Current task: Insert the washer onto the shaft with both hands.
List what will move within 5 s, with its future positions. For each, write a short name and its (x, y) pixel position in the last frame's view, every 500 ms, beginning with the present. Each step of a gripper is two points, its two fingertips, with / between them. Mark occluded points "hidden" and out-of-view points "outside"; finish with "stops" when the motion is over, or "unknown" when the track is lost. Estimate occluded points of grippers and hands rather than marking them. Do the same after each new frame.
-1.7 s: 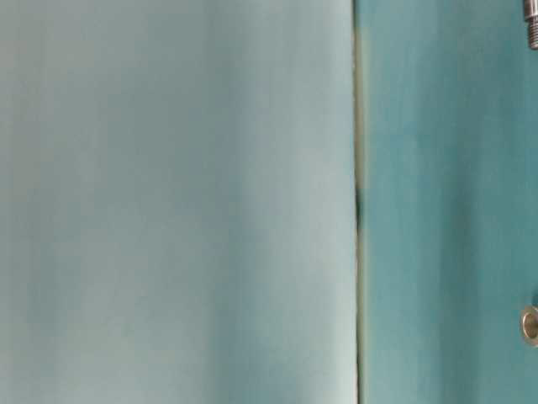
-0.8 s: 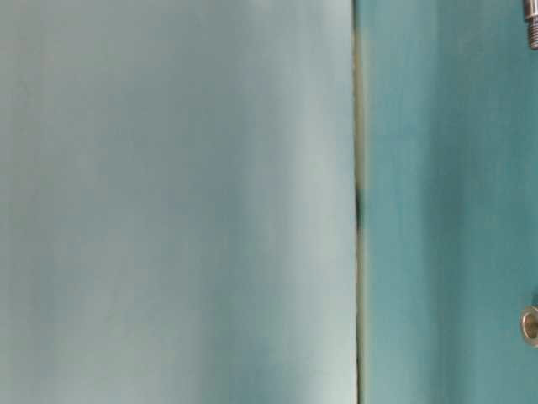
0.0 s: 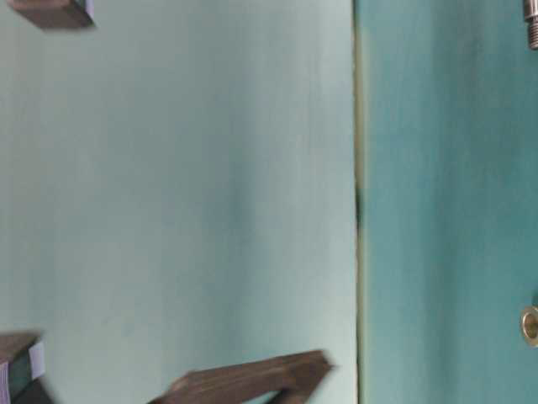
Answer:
left gripper: (330, 362)/(357, 402) (356, 353)/(390, 389) (382, 344)/(422, 374) (423, 338)/(469, 364) (470, 337)/(522, 361) (493, 327)/(536, 350) (512, 316)/(536, 336) (520, 315)/(536, 333) stops
right gripper: outside outside outside (431, 2)/(469, 0) (465, 1)/(507, 0) (493, 1)/(533, 0) (504, 1)/(536, 0) (506, 1)/(536, 0) (508, 0)/(536, 0) stops

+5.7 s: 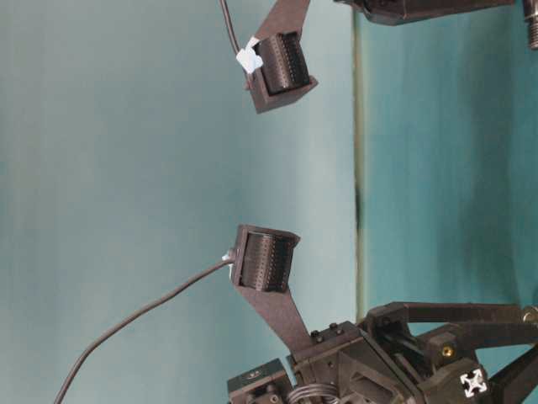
metal washer: (531, 326) (531, 326) hidden hidden hidden (484, 313) (446, 290) (407, 283) (388, 274) (376, 252) (384, 217)
threaded steel shaft: (533, 3) (533, 3) (531, 3) (530, 4) (530, 5) (481, 29) (455, 31) (449, 33) (454, 43) (450, 59) (452, 79)
left gripper: (521, 316)/(536, 332) (522, 316)/(536, 330) (536, 318)/(536, 323) (536, 320)/(536, 324) (536, 325)/(536, 329) (492, 310)/(500, 314) (453, 287)/(460, 292) (413, 280)/(420, 284) (392, 269)/(400, 272) (379, 246)/(386, 247) (386, 211)/(393, 209)
right gripper: (514, 0)/(536, 0) (515, 0)/(536, 0) (535, 0)/(536, 0) (536, 0)/(536, 0) (536, 0)/(536, 0) (495, 21)/(506, 13) (474, 21)/(485, 14) (470, 22)/(481, 16) (476, 32)/(487, 26) (473, 49)/(483, 45) (476, 70)/(485, 69)

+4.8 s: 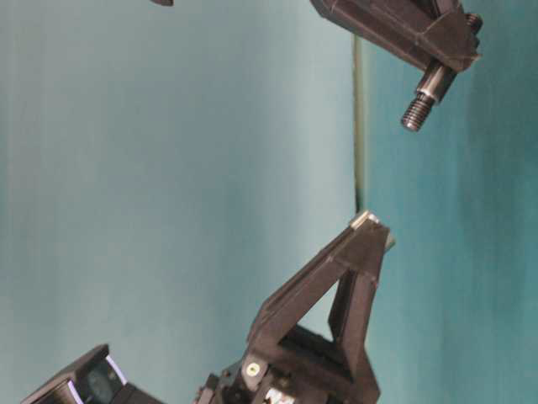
metal washer: (373, 231) (397, 200) (404, 188) (414, 169) (425, 160) (433, 150) (441, 138) (443, 136) (441, 139) stops
threaded steel shaft: (441, 72) (464, 88) (458, 105) (451, 117) (445, 121) (445, 124) (446, 126) (446, 125) (448, 129) stops
left gripper: (376, 225)/(382, 224) (399, 194)/(406, 192) (406, 182)/(413, 179) (417, 162)/(424, 156) (428, 153)/(434, 147) (436, 142)/(444, 135) (444, 130)/(452, 123) (445, 128)/(454, 120) (426, 142)/(469, 122) (394, 212)/(428, 211) (362, 282)/(386, 299)
right gripper: (465, 63)/(475, 61) (488, 78)/(498, 79) (483, 94)/(493, 98) (476, 106)/(486, 111) (471, 111)/(481, 116) (470, 113)/(480, 119) stops

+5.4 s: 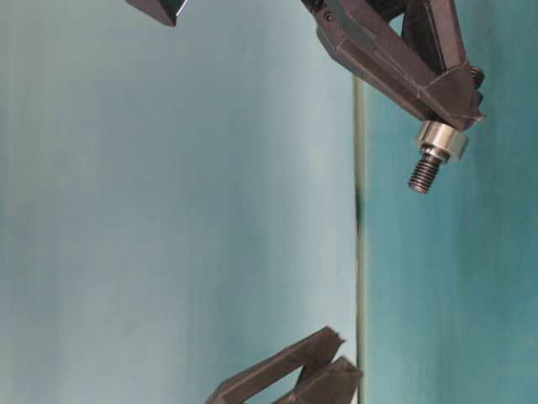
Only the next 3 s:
metal washer: (441, 141) (443, 141) (445, 141) (446, 141) (448, 141) (450, 141) (452, 141)
left gripper: (338, 334)/(355, 365) (339, 338)/(357, 370) (340, 343)/(359, 376) stops

